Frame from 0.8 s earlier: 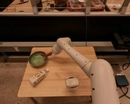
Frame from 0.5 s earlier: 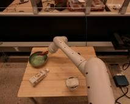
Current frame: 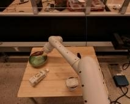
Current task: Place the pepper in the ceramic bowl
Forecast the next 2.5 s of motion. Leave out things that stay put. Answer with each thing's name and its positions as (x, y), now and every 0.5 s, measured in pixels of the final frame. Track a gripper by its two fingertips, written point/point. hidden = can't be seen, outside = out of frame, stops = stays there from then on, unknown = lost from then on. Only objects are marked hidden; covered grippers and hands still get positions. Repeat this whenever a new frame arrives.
robot's right gripper: (43, 54)/(44, 54) (44, 54)/(44, 54) (43, 54)/(44, 54) (43, 54)/(44, 54) (43, 51)/(44, 57) (43, 49)/(45, 59)

